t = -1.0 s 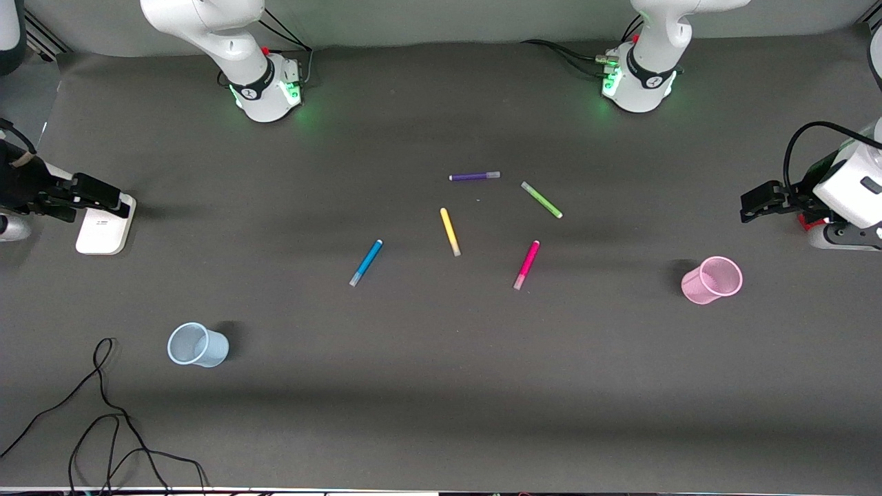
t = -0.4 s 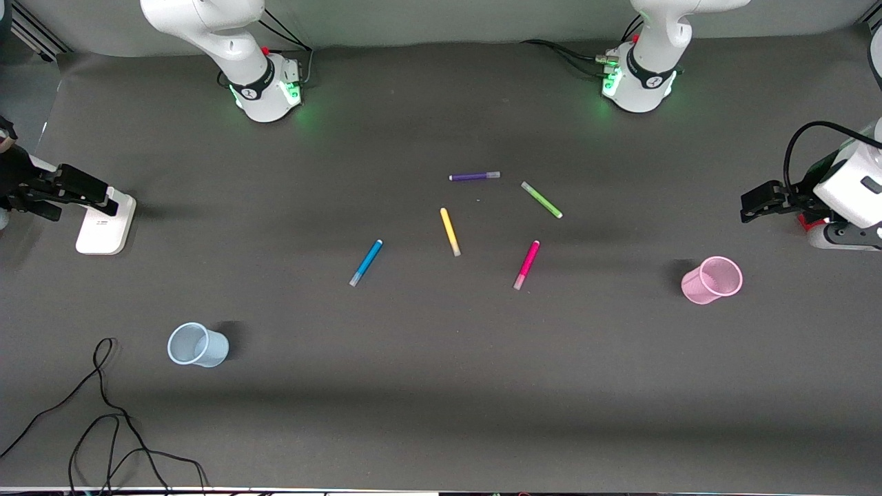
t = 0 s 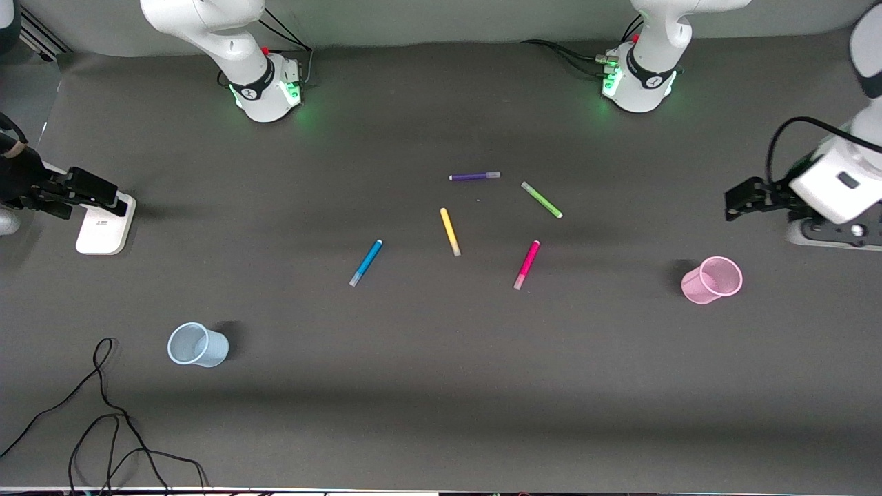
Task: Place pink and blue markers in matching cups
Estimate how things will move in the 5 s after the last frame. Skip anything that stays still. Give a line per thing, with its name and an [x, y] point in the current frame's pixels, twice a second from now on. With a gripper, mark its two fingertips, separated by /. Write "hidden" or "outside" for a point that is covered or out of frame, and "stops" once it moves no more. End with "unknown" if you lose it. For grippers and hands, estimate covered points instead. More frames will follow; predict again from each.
blue marker: [367, 263] [367, 263] [367, 263] [367, 263] [367, 263] [367, 263] [367, 263] [346, 265] [277, 254] [217, 255] [191, 272]
pink marker: [526, 265] [526, 265] [526, 265] [526, 265] [526, 265] [526, 265] [526, 265] [531, 269] [557, 272] [646, 258] [775, 231]
robot's left gripper: [730, 216]/[788, 221] [632, 198]/[686, 215] [558, 197]/[604, 221] [538, 224]/[579, 246] [531, 238]/[565, 258] [522, 251]/[553, 270] [523, 255]/[549, 269] [532, 261]/[538, 265] [544, 268]/[551, 271] [648, 234]/[657, 234] [767, 221]/[777, 219]
robot's right gripper: [72, 214]/[123, 211] [117, 225]/[165, 227] [229, 227]/[271, 240] [317, 241]/[350, 265] [358, 248]/[384, 273] [360, 241]/[383, 264] [367, 247]/[381, 261] [368, 258]/[373, 262] [288, 237]/[293, 244] [199, 237]/[204, 242] [189, 256]/[193, 260]

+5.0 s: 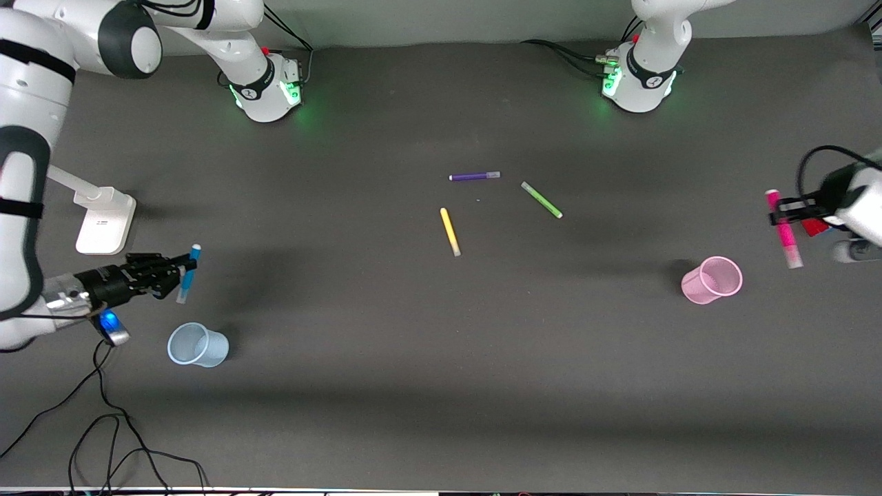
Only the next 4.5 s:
blue marker: [189, 273] [191, 304] [192, 323] [198, 324] [197, 331] [198, 339] stops
pink marker: [784, 229] [761, 235] [739, 239] [724, 251] [720, 256] [717, 266] [714, 274] stops
robot's left gripper: [773, 220]/[783, 219] [759, 227]/[768, 227] [736, 230]/[744, 230] [719, 242]/[727, 242] [718, 246]/[726, 246] [712, 251]/[728, 251] [718, 258]/[759, 258] [747, 252]/[796, 253] [768, 230]/[824, 231] [753, 213]/[810, 215]
robot's right gripper: [192, 258]/[196, 262] [196, 289]/[199, 293] [198, 309]/[200, 313] [206, 309]/[208, 314] [206, 308]/[211, 316] [199, 302]/[210, 323] [167, 296]/[183, 318] [121, 256]/[150, 274] [127, 226]/[167, 235] [100, 177]/[146, 180]

